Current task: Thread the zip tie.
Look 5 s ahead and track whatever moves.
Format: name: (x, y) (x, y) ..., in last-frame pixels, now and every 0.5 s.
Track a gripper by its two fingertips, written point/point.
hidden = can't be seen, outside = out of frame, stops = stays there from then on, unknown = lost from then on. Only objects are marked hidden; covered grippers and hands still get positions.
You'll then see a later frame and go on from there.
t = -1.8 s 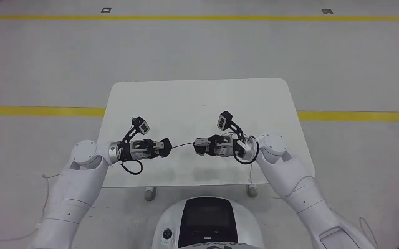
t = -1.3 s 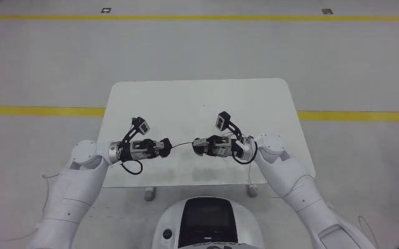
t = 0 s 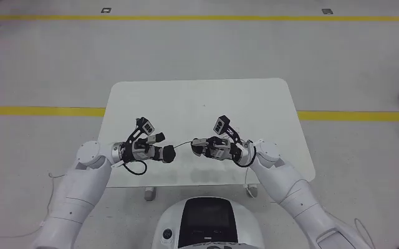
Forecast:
robot's left gripper: (175, 155)/(162, 135) (180, 154)/(167, 135) (181, 155)/(168, 135) (182, 153)/(174, 138) (182, 152)/(174, 139) (183, 152)/(177, 141) (185, 151)/(179, 140) (185, 146)/(181, 138) (185, 147)/(182, 141) stops
robot's right gripper: (191, 143)/(191, 143) (187, 143)/(187, 144) (184, 143)/(184, 143) (183, 146)/(182, 146) (185, 144)/(184, 144) (184, 144)/(184, 145) (188, 140)/(188, 140) (188, 144)/(188, 144) (187, 145)/(187, 145) stops

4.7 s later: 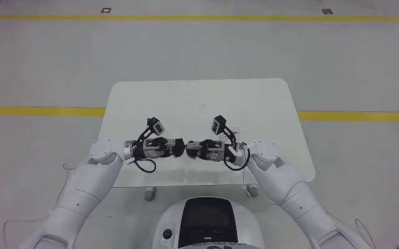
black zip tie: (173, 146) (172, 146) (171, 146) (166, 142) (159, 136) (153, 130) stops
robot's left gripper: (184, 146)/(183, 142) (184, 145)/(184, 144) (183, 144)/(183, 144) (180, 143)/(180, 142) (173, 135)/(173, 135) (163, 126)/(163, 126) stops
robot's right gripper: (185, 146)/(185, 147) (185, 147)/(185, 147) (186, 143)/(186, 147) (200, 126)/(194, 149) (201, 125)/(194, 149) (201, 125)/(194, 149) (196, 126)/(212, 142) (199, 125)/(222, 134) (205, 115)/(230, 124) (206, 121)/(233, 126) (210, 126)/(238, 130)

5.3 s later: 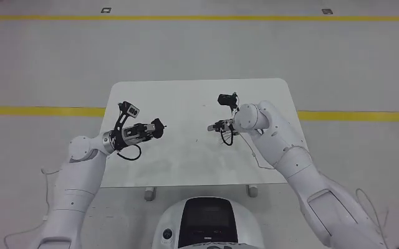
robot's right gripper: (206, 128)/(235, 129) (206, 131)/(236, 133) (208, 130)/(236, 134) (211, 127)/(238, 132) (222, 131)/(229, 132) (223, 135)/(231, 137) (220, 137)/(230, 139) (222, 138)/(230, 139) (222, 139)/(230, 140) (224, 140)/(228, 141) (227, 139)/(227, 139)

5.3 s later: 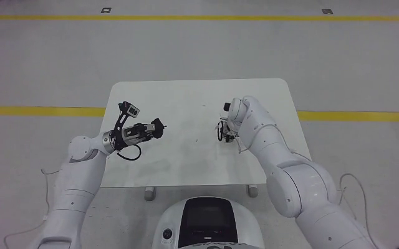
black zip tie: (153, 130) (153, 130) (153, 130) (153, 130) (153, 130) (153, 130) (153, 130) (153, 130) (159, 131) (166, 132) (163, 136)
black zip tie: (229, 134) (230, 129) (231, 124) (233, 119) (236, 115) (237, 116) (228, 114) (206, 115) (199, 116) (192, 118) (184, 120)
robot's left gripper: (163, 126)/(163, 125) (163, 126)/(163, 125) (163, 126)/(163, 125) (163, 126)/(163, 125) (163, 126)/(163, 125) (163, 126)/(163, 125) (163, 126)/(163, 125) (163, 126)/(163, 125) (172, 126)/(172, 126) (179, 128)/(179, 128) (173, 135)/(173, 135)
robot's right gripper: (225, 137)/(225, 137) (226, 137)/(227, 137) (228, 131)/(228, 131) (229, 122)/(229, 122) (235, 119)/(236, 119) (233, 120)/(234, 120) (226, 119)/(227, 119) (203, 119)/(203, 119) (191, 122)/(191, 122) (188, 123)/(188, 123) (181, 125)/(181, 125)

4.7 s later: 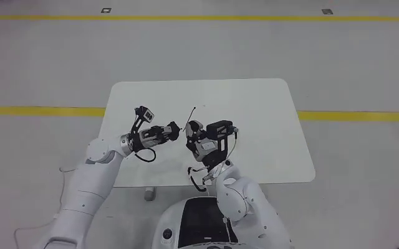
black zip tie: (168, 133) (160, 138) stops
black zip tie: (189, 119) (181, 121) (181, 121) (179, 124) (178, 125) (177, 124) (177, 124) (177, 124) (177, 125) (176, 127) (175, 129)
robot's left gripper: (179, 128)/(179, 128) (171, 135)/(171, 134) stops
robot's right gripper: (186, 124)/(187, 123) (180, 125)/(180, 125) (180, 125)/(180, 125) (177, 128)/(177, 128) (176, 127)/(177, 127) (176, 127)/(176, 127) (176, 127)/(176, 126) (176, 127)/(177, 127) (176, 128)/(176, 128) (176, 130)/(176, 130) (174, 133)/(174, 133)

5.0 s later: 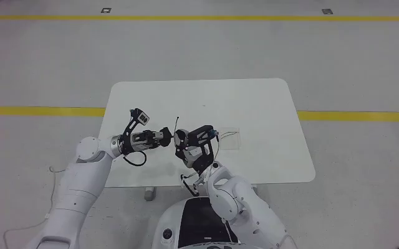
black zip tie: (160, 138) (160, 138) (160, 138) (160, 138) (157, 134) (152, 129) (151, 125) (150, 124) (150, 122) stops
black zip tie: (175, 129) (176, 128) (175, 129) (176, 131) (173, 127) (167, 118) (165, 111) (163, 110) (162, 106) (161, 103) (160, 102)
robot's left gripper: (171, 135)/(171, 134) (171, 135)/(171, 134) (171, 135)/(171, 134) (171, 135)/(171, 134) (171, 135)/(171, 134) (163, 125)/(163, 125) (159, 118)/(159, 118) (160, 118)/(160, 118) (159, 113)/(159, 113) stops
robot's right gripper: (174, 133)/(174, 133) (175, 131)/(176, 131) (175, 133)/(175, 133) (174, 132)/(176, 131) (160, 145)/(194, 127) (163, 147)/(198, 118) (166, 141)/(200, 113) (167, 139)/(200, 111) (162, 137)/(196, 108) (165, 125)/(180, 111) (161, 123)/(171, 114)

